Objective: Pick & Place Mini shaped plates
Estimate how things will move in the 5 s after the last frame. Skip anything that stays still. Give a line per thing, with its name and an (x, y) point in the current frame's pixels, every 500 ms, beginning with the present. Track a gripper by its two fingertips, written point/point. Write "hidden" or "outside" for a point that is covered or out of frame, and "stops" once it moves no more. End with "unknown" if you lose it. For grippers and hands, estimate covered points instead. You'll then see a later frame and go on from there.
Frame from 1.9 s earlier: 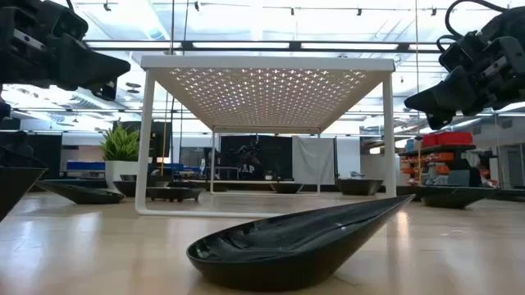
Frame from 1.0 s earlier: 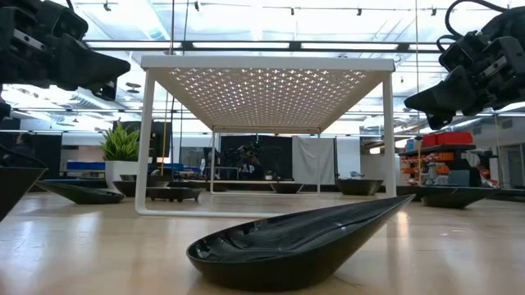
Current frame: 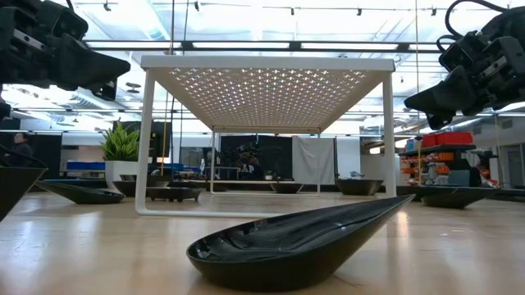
robot's right gripper: (407, 103)/(405, 104) (407, 103)/(405, 104) (407, 103)/(405, 104) (407, 103)/(406, 104) (406, 102)/(405, 104) (400, 37)/(399, 39) outside outside outside outside outside

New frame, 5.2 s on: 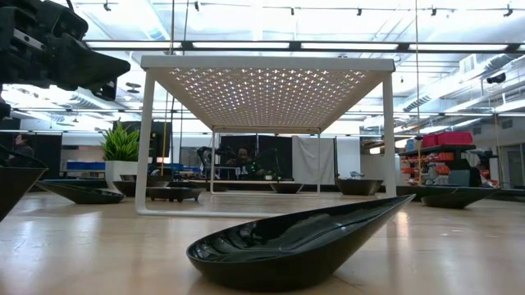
robot's right gripper: outside outside (382, 29)/(383, 30) (393, 67)/(394, 67) (405, 82)/(406, 82) (410, 102)/(411, 103) (409, 129)/(409, 129) (420, 144)/(420, 144) (426, 154)/(422, 151) (417, 168)/(412, 163) (420, 179)/(415, 173)

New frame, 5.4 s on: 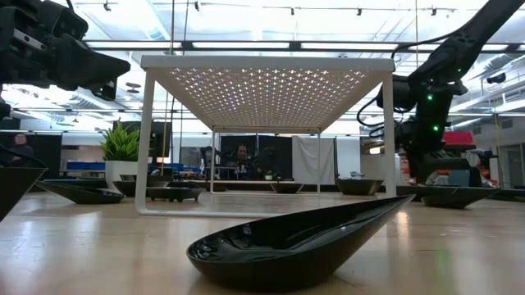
robot's right gripper: (419, 183)/(413, 177) (417, 183)/(411, 177) (425, 179)/(419, 174) (426, 180)/(422, 175) (412, 180)/(409, 175) (411, 184)/(408, 179) (414, 188)/(409, 182) (417, 191)/(411, 185) (410, 187)/(409, 187) (410, 186)/(409, 186) (413, 179)/(412, 178)

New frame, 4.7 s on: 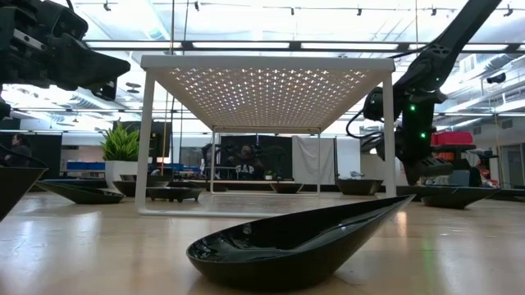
small black plate: (412, 192) (412, 192) (412, 192) (412, 192) (412, 192) (412, 192) (409, 187) (404, 175) (396, 156) (372, 127) (354, 107)
robot's right gripper: (412, 184)/(412, 183) (414, 180)/(412, 177) (415, 186)/(409, 179) (418, 194)/(412, 188) (414, 191)/(410, 188) (410, 188)/(410, 188) (412, 183)/(412, 183) (412, 170)/(412, 170) (405, 146)/(405, 146) (382, 122)/(382, 122) (354, 92)/(354, 92)

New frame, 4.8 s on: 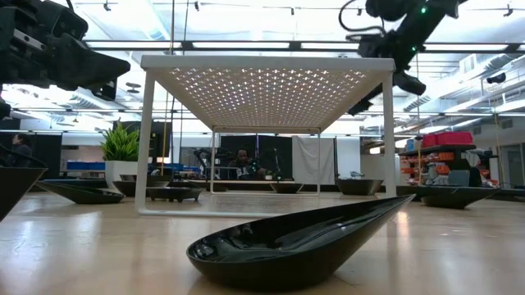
robot's right gripper: (364, 100)/(364, 100) (345, 87)/(345, 87) (322, 78)/(322, 78) (309, 87)/(309, 87) (308, 98)/(308, 98) (312, 104)/(312, 104) (314, 108)/(314, 108) (315, 111)/(315, 111) (317, 114)/(316, 114) (319, 114)/(316, 109) (323, 104)/(319, 97)

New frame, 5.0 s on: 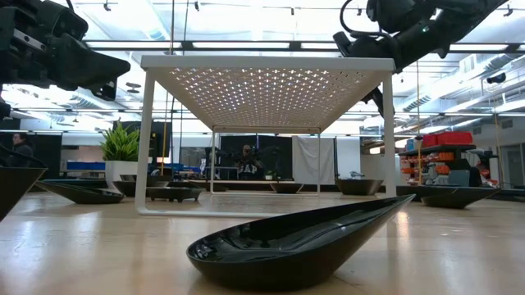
robot's right gripper: (323, 104)/(319, 97) (315, 81)/(315, 78) (309, 67)/(309, 66) (301, 61)/(302, 60) (299, 67)/(300, 67) (313, 83)/(313, 82) (333, 99)/(333, 98) (341, 114)/(341, 112) (333, 107)/(333, 106) (343, 99)/(343, 98) (364, 117)/(363, 116)

